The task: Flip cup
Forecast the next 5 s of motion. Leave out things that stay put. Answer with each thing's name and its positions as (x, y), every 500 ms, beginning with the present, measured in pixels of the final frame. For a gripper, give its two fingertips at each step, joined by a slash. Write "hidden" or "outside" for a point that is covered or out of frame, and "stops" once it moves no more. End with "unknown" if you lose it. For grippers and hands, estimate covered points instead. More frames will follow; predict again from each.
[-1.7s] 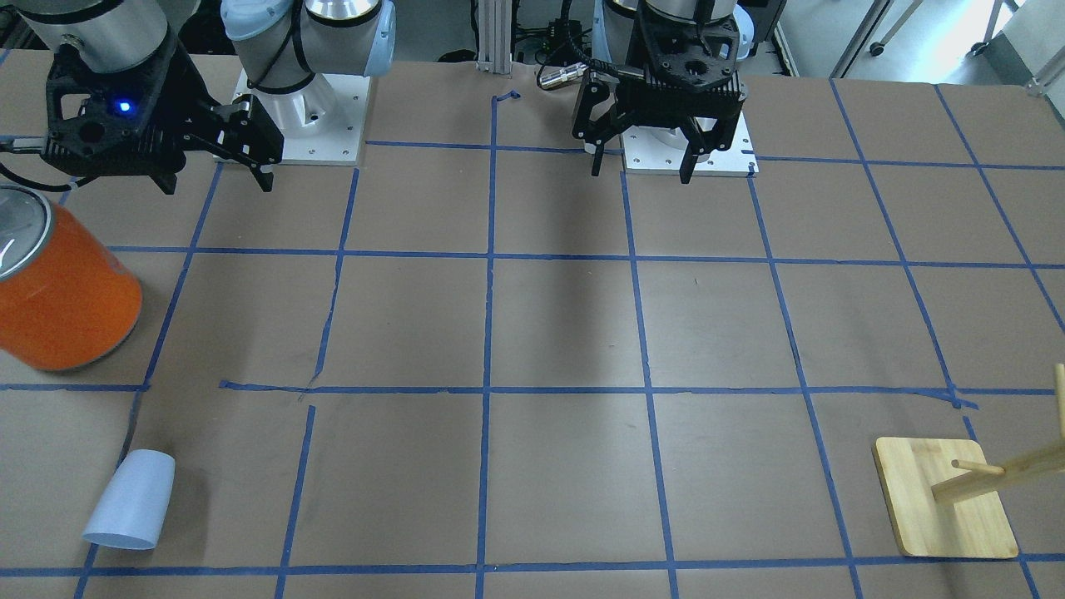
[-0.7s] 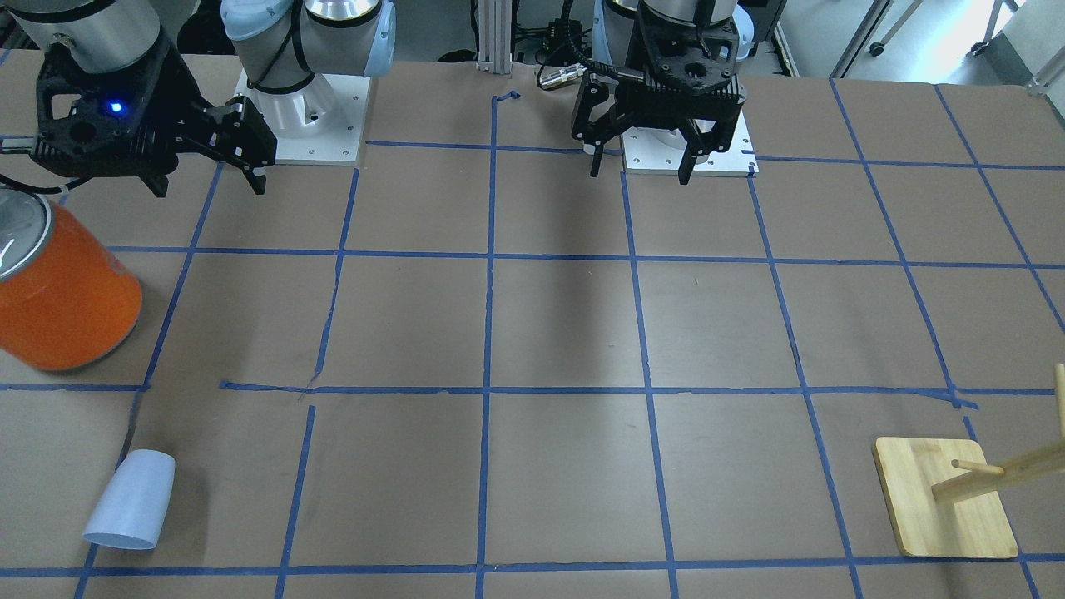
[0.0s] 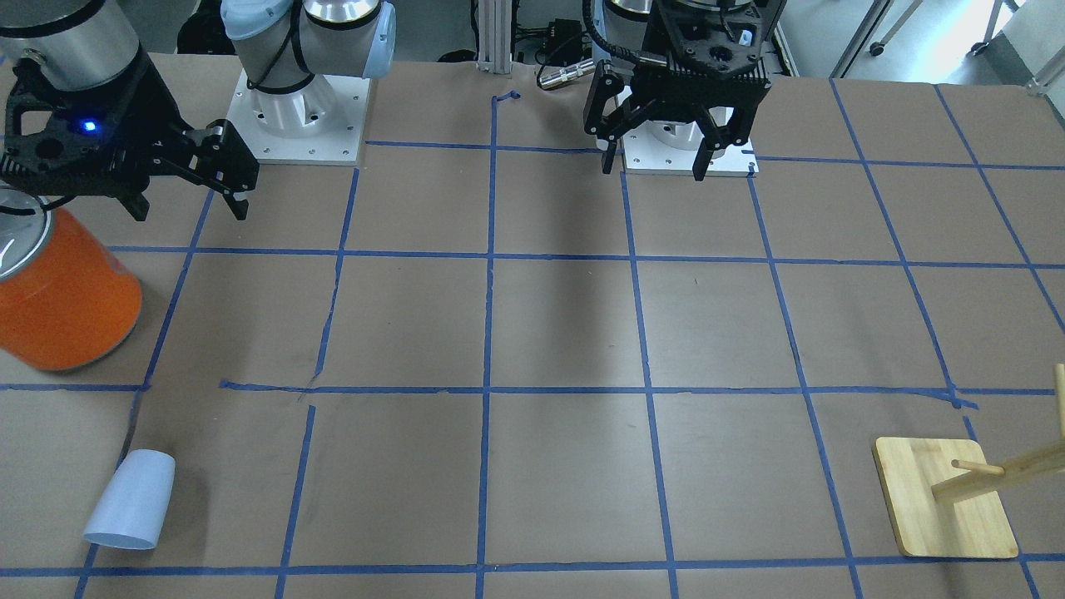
light blue cup: (131, 501) (131, 501) (131, 501) (131, 501) (131, 501) (131, 502) (175, 501) (266, 499) (357, 497) (439, 481) (507, 445)
robot's right gripper: (240, 214)/(149, 214) (213, 250)/(121, 245) (176, 363)/(90, 354) (176, 446)/(97, 437) (170, 479)/(96, 468) (165, 495)/(95, 484) (172, 507)/(115, 499) (174, 511)/(107, 519) (332, 486)/(277, 525) (447, 452)/(427, 503) (510, 421)/(507, 469)

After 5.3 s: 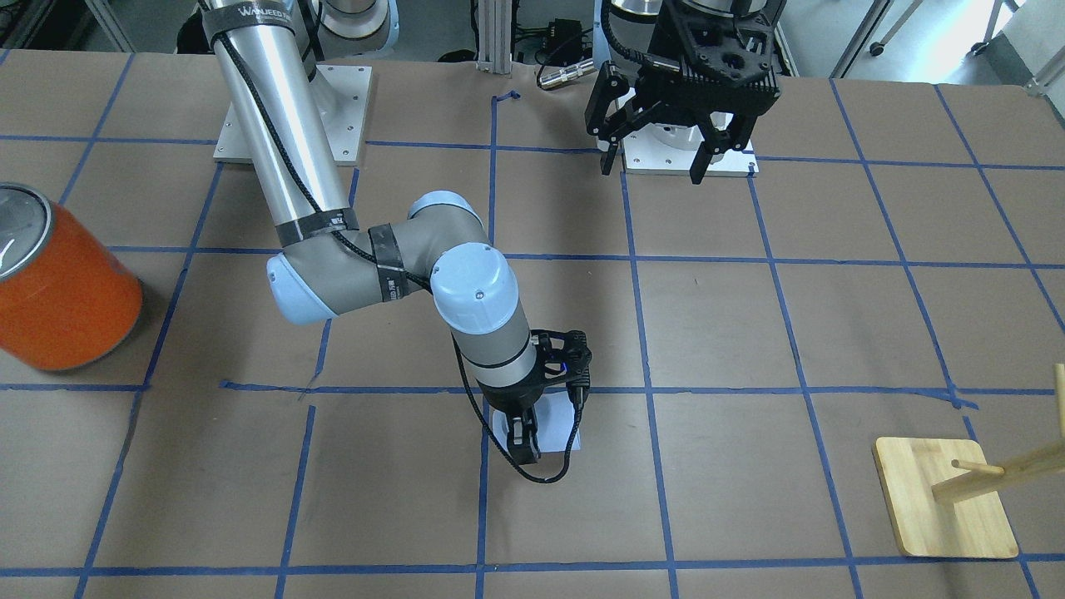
light blue cup: (541, 428) (550, 424) (556, 419) (555, 415) stops
robot's left gripper: (691, 179)/(609, 171) (691, 179)/(608, 171) (691, 179)/(608, 171) (685, 180)/(604, 171) (689, 194)/(610, 184) (680, 251)/(611, 233) (646, 349)/(592, 332) (601, 382)/(557, 365) (613, 401)/(572, 386) (606, 407)/(568, 394) (579, 407)/(545, 394)
robot's right gripper: (532, 406)/(532, 452) (541, 399)/(543, 444) (542, 393)/(546, 450) (507, 398)/(495, 457) (413, 411)/(351, 454) (309, 369)/(230, 376) (260, 265)/(179, 257) (259, 220)/(176, 211) (288, 215)/(205, 207) (285, 221)/(202, 214) (278, 226)/(196, 218)

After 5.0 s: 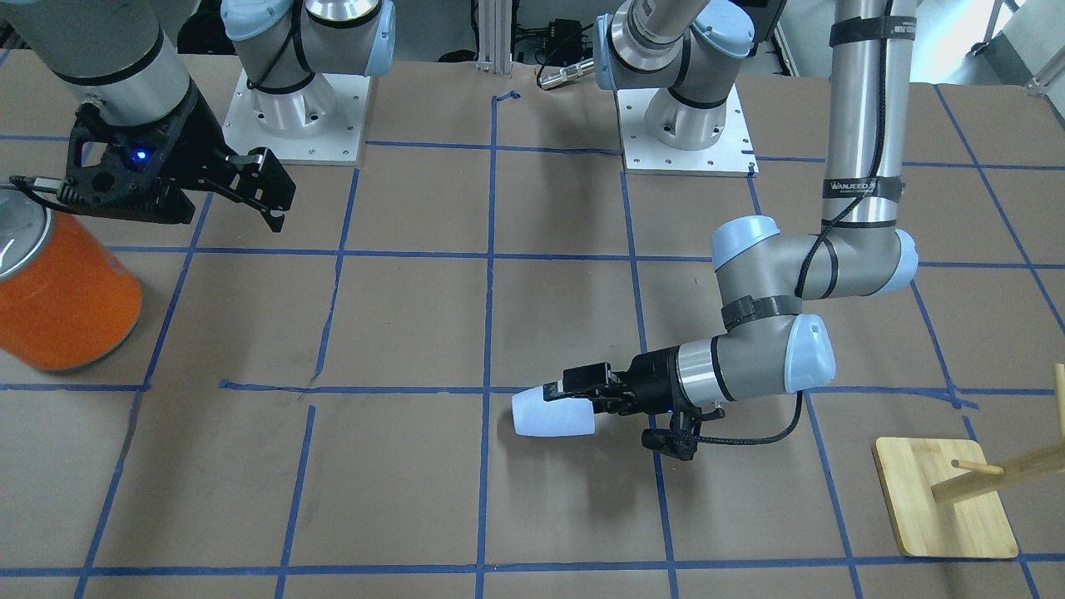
light blue cup: (554, 409) (552, 413) (546, 413) (552, 411) (615, 426) (704, 448) (755, 462) (764, 469) (774, 476) stops
robot's left gripper: (581, 407)/(546, 394) (568, 413)/(534, 399) (559, 413)/(537, 404) (549, 407)/(547, 406) (590, 411)/(587, 411) (693, 435)/(689, 435) (737, 471)/(733, 470) (754, 476)/(749, 475) (779, 470)/(735, 461) (783, 370)/(715, 361) (746, 210)/(669, 201)
robot's right gripper: (278, 226)/(196, 218) (282, 237)/(202, 229) (283, 241)/(203, 233) (281, 242)/(201, 234) (280, 244)/(200, 236) stops

